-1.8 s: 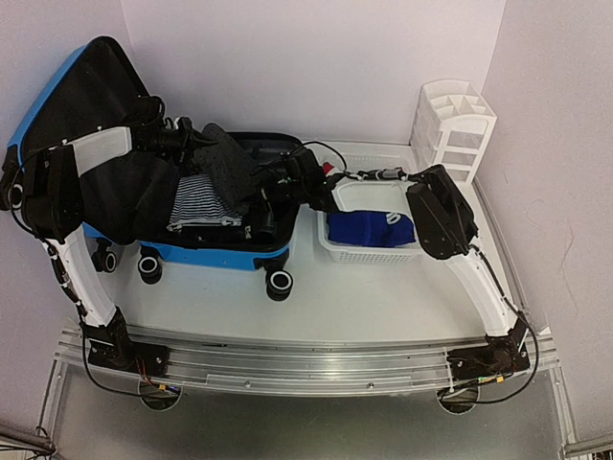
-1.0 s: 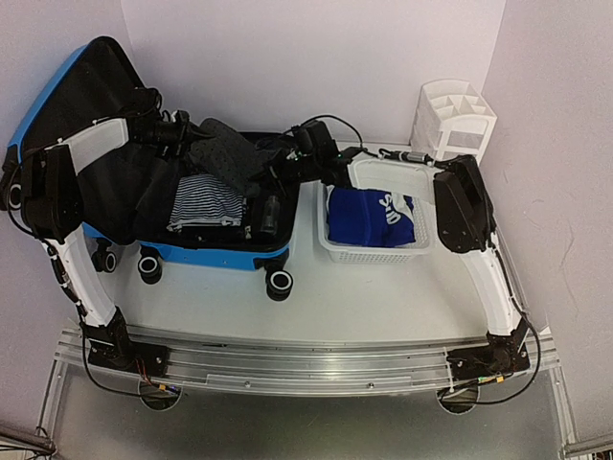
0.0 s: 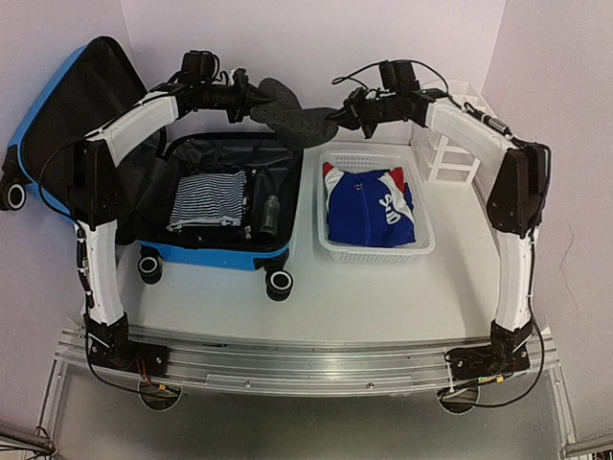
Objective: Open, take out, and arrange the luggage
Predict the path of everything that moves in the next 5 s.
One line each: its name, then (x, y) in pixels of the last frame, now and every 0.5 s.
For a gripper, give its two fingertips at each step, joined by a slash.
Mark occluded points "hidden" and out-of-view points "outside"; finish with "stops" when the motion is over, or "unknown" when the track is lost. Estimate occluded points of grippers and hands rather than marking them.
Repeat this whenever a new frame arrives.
gray dotted garment: (293, 118) (327, 142) (361, 166) (375, 161) (380, 188) (381, 200) (381, 200) (383, 204) stops
white plastic basket: (375, 206) (381, 209) (387, 212) stops
blue, white and red jacket: (370, 207) (376, 211) (381, 215) stops
left gripper: (276, 98)/(274, 101) (311, 123)/(309, 126) (346, 149)/(344, 152) (358, 147)/(356, 150) (357, 175)/(347, 184) (343, 175)/(326, 183) (355, 180)/(344, 184) (358, 203)/(352, 206) (358, 212)/(353, 215) (360, 219)/(354, 222) (359, 229)/(353, 232)
right gripper: (325, 116)/(327, 120) (362, 145)/(364, 149) (398, 174)/(401, 177) (410, 164)/(413, 168) (419, 199)/(425, 204) (426, 208)/(440, 216) (422, 199)/(436, 209) (421, 205)/(428, 210) (419, 203)/(429, 208) (414, 189)/(424, 194) (411, 188)/(416, 193)

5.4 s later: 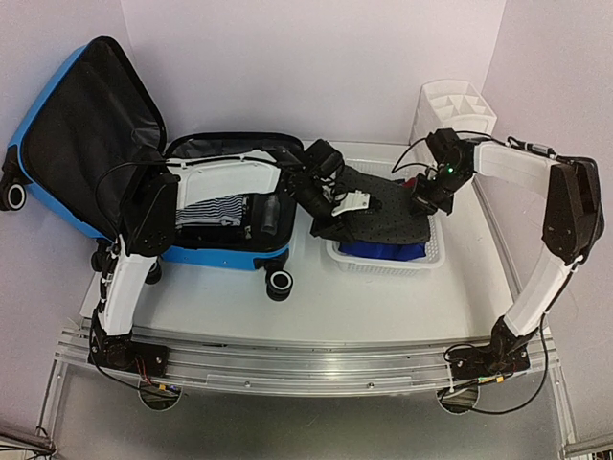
left gripper: (353, 238)/(348, 241) (329, 164)/(324, 169) (230, 165)/(222, 171) (209, 178)/(200, 183) (193, 195)/(182, 199) (190, 198)/(179, 205) (189, 200)/(178, 208) (191, 199)/(181, 208) (192, 200)/(186, 205) stops
right gripper: (410, 210)/(416, 214) (365, 155)/(371, 159) (333, 179)/(339, 183) (304, 165)/(311, 169) (256, 149)/(264, 155) (220, 204)/(230, 212) (221, 205)/(229, 214) (228, 201)/(234, 209) (230, 199)/(236, 208) (229, 201)/(234, 211) (227, 204)/(231, 214)

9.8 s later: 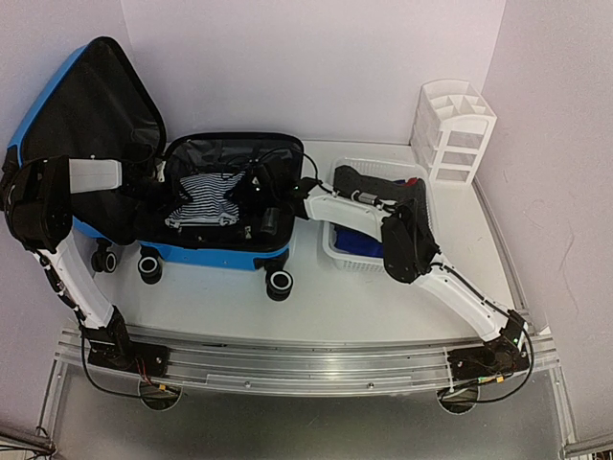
striped shirt: (206, 199) (206, 199) (209, 198) (215, 197) (218, 196) (220, 195) (222, 185) (241, 164) (297, 157) (369, 188) (384, 201)
left gripper: (193, 199)/(190, 203) (194, 199)/(190, 202) (194, 189)/(191, 193) (196, 187)/(192, 191) (207, 186)/(203, 190) (204, 185)/(200, 189) (207, 171)/(203, 175) (224, 147)/(221, 151) (275, 138)/(271, 142) (345, 169)/(341, 173) (362, 178)/(356, 182)
right gripper: (223, 195)/(230, 203) (224, 198)/(228, 202) (228, 192)/(232, 196) (236, 194)/(240, 198) (239, 194)/(242, 197) (240, 192)/(243, 196) (241, 181)/(245, 185) (262, 159)/(266, 163) (323, 151)/(327, 155) (391, 180)/(395, 183) (408, 200)/(413, 205)

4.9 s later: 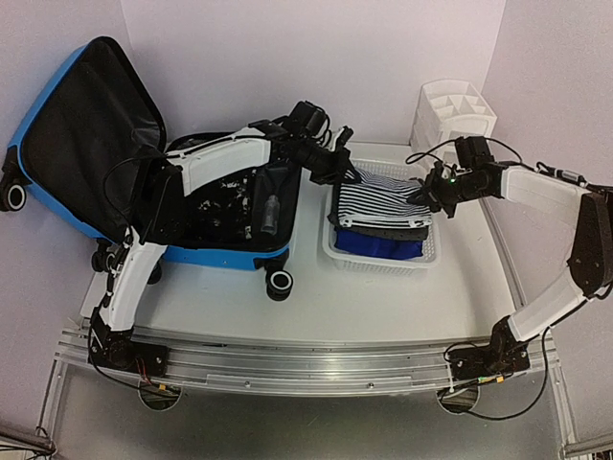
black and white mottled garment: (214, 204) (214, 204) (214, 204) (214, 204) (214, 204) (214, 204) (214, 204) (214, 204) (214, 203) (212, 198) (210, 177)
left gripper: (362, 179)/(358, 183) (361, 175)/(348, 179) (361, 161)/(354, 165) (362, 183)/(358, 187) (359, 183)/(355, 187) (306, 155)/(300, 159) (218, 176)/(207, 182) (199, 192)/(186, 198) (199, 197)/(190, 202) (193, 187)/(190, 191) (194, 163)/(191, 167)
right gripper: (406, 199)/(410, 203) (415, 203)/(426, 213) (416, 183)/(424, 189) (407, 193)/(412, 197) (404, 170)/(410, 174) (345, 143)/(352, 149) (260, 179)/(269, 186) (237, 194)/(245, 203) (236, 197)/(242, 203) (234, 191)/(238, 195) (234, 169)/(238, 172)

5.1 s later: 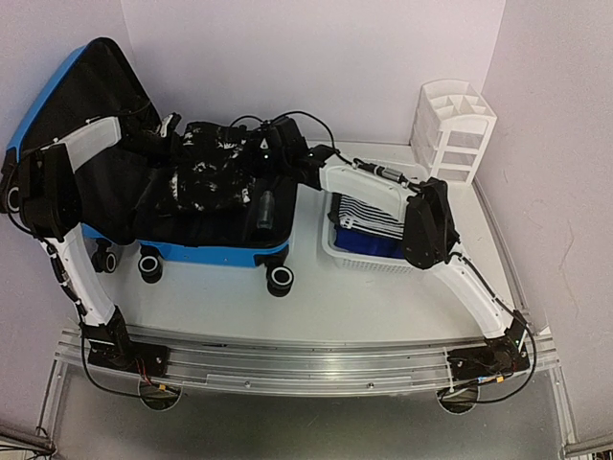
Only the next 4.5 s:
black and white mottled garment: (210, 171) (221, 195) (224, 196) (225, 192) (224, 177) (225, 146) (265, 121) (372, 163) (384, 187) (385, 197)
left gripper: (194, 156)/(192, 160) (200, 186)/(190, 192) (206, 190)/(199, 196) (210, 190)/(205, 194) (211, 175)/(207, 179) (211, 138)/(207, 142) (244, 115)/(240, 119) (350, 160)/(346, 164) (359, 179)/(355, 183) (362, 188)/(357, 193)
right gripper: (234, 161)/(238, 165) (248, 191)/(252, 195) (251, 191)/(255, 194) (251, 185)/(255, 189) (251, 172)/(255, 176) (255, 149)/(259, 152) (298, 123)/(302, 126) (405, 158)/(409, 162) (421, 184)/(425, 187) (423, 194)/(428, 197)

